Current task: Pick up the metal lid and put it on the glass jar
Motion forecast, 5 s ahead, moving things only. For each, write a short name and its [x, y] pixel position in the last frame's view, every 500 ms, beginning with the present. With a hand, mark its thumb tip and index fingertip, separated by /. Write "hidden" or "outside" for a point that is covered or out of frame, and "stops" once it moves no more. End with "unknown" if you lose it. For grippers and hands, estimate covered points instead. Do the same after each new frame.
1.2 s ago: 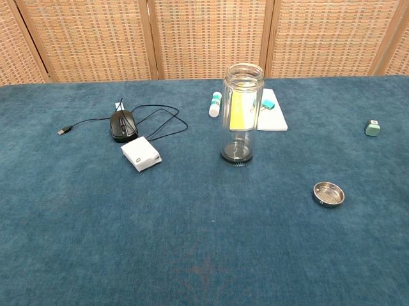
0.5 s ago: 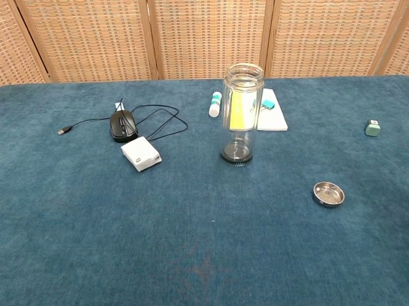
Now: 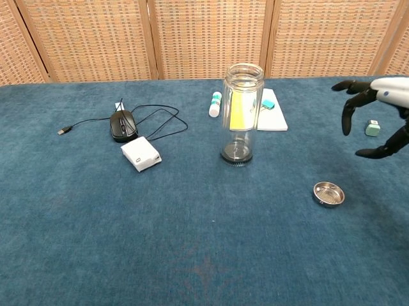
round metal strainer lid: [328, 194] [328, 194] [328, 194] [328, 194] [328, 195] [330, 188] [344, 139] [342, 43] [281, 28] [254, 53] [249, 66]
black and white robot hand: [356, 153]/[346, 134] [342, 181]/[334, 168] [332, 194]/[325, 184] [329, 193]/[325, 186] [328, 193]/[324, 187] [330, 185]/[328, 180] [346, 131]/[345, 126] [345, 29]/[344, 26] [282, 15]/[283, 13] [253, 41]/[254, 39] [247, 56]/[249, 54]

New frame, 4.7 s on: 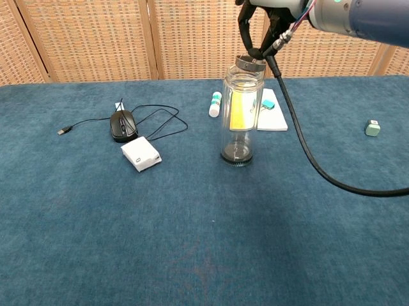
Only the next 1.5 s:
round metal strainer lid: [251, 63] [248, 68] [246, 73] [245, 76]
black and white robot hand: [249, 52]/[251, 50] [246, 59]/[247, 56] [244, 59]/[232, 29] [243, 57]/[218, 0]

